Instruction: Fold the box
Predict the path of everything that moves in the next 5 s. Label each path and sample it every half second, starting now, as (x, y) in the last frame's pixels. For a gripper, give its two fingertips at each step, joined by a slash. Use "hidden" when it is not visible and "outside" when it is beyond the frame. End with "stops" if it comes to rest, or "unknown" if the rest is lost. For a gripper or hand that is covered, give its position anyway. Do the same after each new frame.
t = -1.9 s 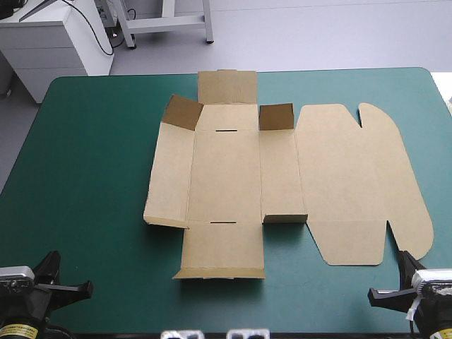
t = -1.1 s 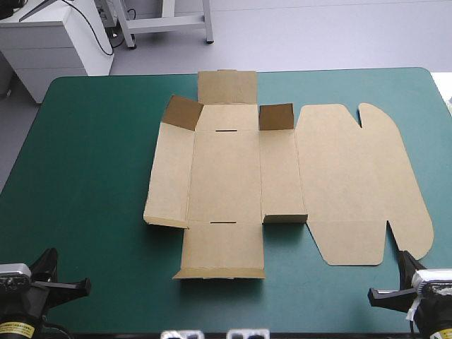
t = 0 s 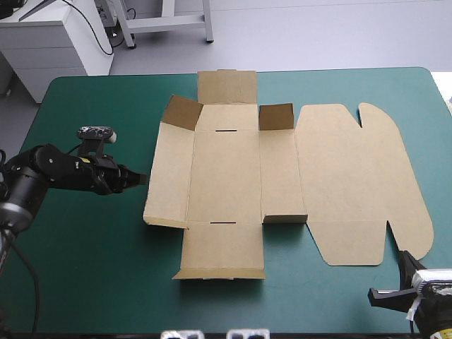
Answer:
brown cardboard box: (282, 178) (282, 178) (282, 178) (282, 178) (283, 178) (276, 183) (256, 197) (236, 211) (235, 215) (239, 215) (243, 215)
left gripper: (140, 177)/(145, 179) (138, 186)/(140, 185) (128, 191)/(146, 180) (150, 198)/(172, 188) (165, 195)/(176, 190) (166, 183)/(171, 186) (154, 158)/(164, 177) (143, 134)/(156, 167) (150, 118)/(162, 158) (164, 104)/(173, 148) (178, 91)/(183, 139)

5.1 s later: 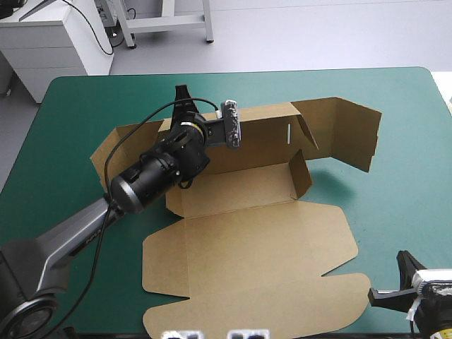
brown cardboard box: (244, 215) (247, 222) (248, 224) (251, 226) (253, 228) (256, 230) stops
left gripper: (182, 88)/(185, 136) (190, 113)/(191, 154) (189, 125)/(190, 161) (192, 133)/(192, 165) (196, 141)/(196, 170) (200, 149)/(200, 174) stops
right gripper: (403, 251)/(370, 296) (403, 251)/(370, 296) (403, 251)/(370, 296) (395, 216)/(367, 251) (386, 172)/(362, 196) (377, 128)/(358, 141) (360, 96)/(340, 103) (349, 113)/(329, 115) (343, 134)/(324, 134) (347, 140)/(329, 141) (355, 147)/(335, 152)

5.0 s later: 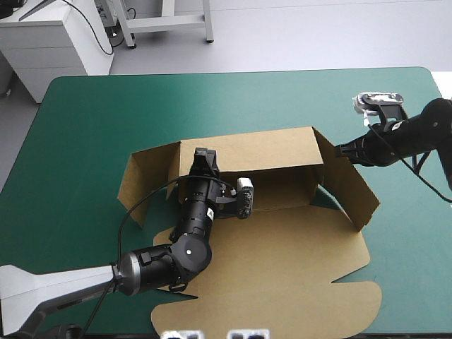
brown cardboard box: (256, 232) (255, 232) (254, 232) (254, 233) (254, 233) (254, 233) (255, 234) (256, 236) (257, 238) stops
left gripper: (201, 149)/(201, 174) (202, 149)/(202, 174) (204, 149)/(203, 174) (204, 149)/(203, 174) (204, 149)/(203, 174) (205, 149)/(204, 174) (208, 148)/(207, 169) (212, 146)/(211, 162) (216, 144)/(214, 154) (217, 161)/(216, 174) (218, 186)/(217, 202)
right gripper: (355, 146)/(335, 150) (351, 161)/(328, 169) (347, 180)/(331, 198) (326, 191)/(331, 218) (311, 199)/(325, 222) (298, 194)/(312, 217) (298, 187)/(306, 213) (302, 181)/(301, 210) (306, 175)/(297, 206) stops

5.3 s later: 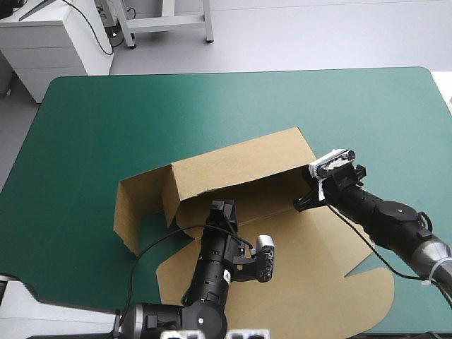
brown cardboard box: (260, 241) (260, 241) (260, 239) (259, 226) (258, 221) (256, 219) (257, 217) (266, 218) (262, 218) (257, 218) (255, 216)
left gripper: (218, 202)/(218, 222) (186, 184)/(213, 238) (150, 167)/(201, 250) (92, 157)/(161, 237) (87, 158)/(136, 220) (97, 162)/(115, 203) (95, 157)/(106, 184) (107, 158)/(113, 183) (109, 152)/(110, 175) (110, 146)/(107, 167) (111, 143)/(106, 163)
right gripper: (307, 173)/(295, 205) (307, 173)/(295, 205) (306, 170)/(294, 201) (305, 153)/(289, 179) (303, 149)/(287, 171) (302, 147)/(286, 168) (309, 140)/(291, 149) (320, 133)/(301, 134) (317, 130)/(295, 129) (313, 128)/(290, 125) (306, 125)/(286, 120)

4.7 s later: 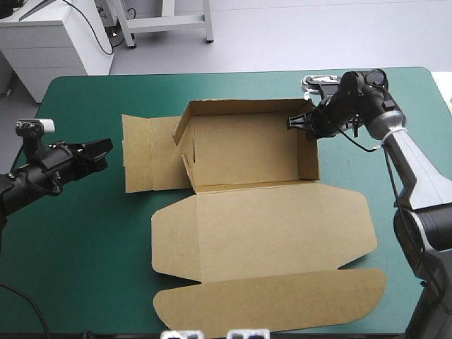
brown cardboard box: (255, 218) (255, 216) (257, 217) (257, 218) (257, 217) (262, 201) (272, 162) (248, 175) (263, 195) (281, 200) (287, 202)
left gripper: (111, 143)/(106, 163) (111, 142)/(106, 162) (112, 140)/(105, 161) (112, 137)/(105, 158) (115, 141)/(106, 162) (113, 144)/(105, 162) (103, 141)/(96, 151) (94, 167)/(90, 172) (145, 151)/(142, 156) (187, 142)/(184, 146) (190, 142)/(188, 145)
right gripper: (311, 127)/(287, 124) (304, 125)/(286, 117) (298, 123)/(286, 112) (291, 137)/(280, 123) (293, 156)/(274, 145) (319, 142)/(293, 136) (359, 111)/(333, 111) (351, 121)/(325, 125) (342, 134)/(317, 138) (338, 132)/(313, 134) (338, 133)/(313, 135)

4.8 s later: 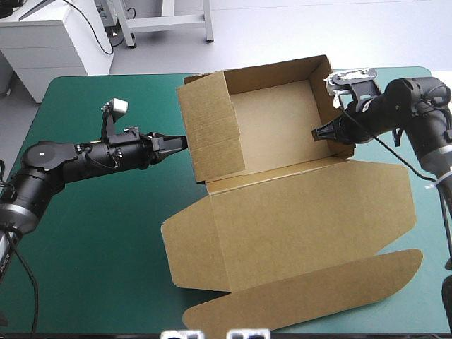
brown cardboard box: (287, 201) (287, 202) (282, 200) (270, 194) (261, 192) (253, 190) (255, 191) (257, 192) (258, 200) (263, 213) (265, 227)
left gripper: (188, 141)/(186, 145) (194, 142)/(192, 146) (198, 141)/(196, 145) (198, 137)/(196, 141) (200, 137)/(198, 142) (198, 135)/(195, 145) (193, 136)/(194, 147) (163, 141)/(193, 143) (164, 146)/(198, 147) (180, 147)/(219, 147) (188, 161)/(228, 160)
right gripper: (338, 133)/(313, 135) (338, 134)/(312, 136) (333, 133)/(307, 136) (320, 131)/(293, 134) (308, 132)/(280, 134) (300, 132)/(273, 135) (295, 134)/(267, 138) (296, 134)/(268, 138) (298, 138)/(270, 141) (311, 144)/(283, 145) (307, 160)/(278, 158)

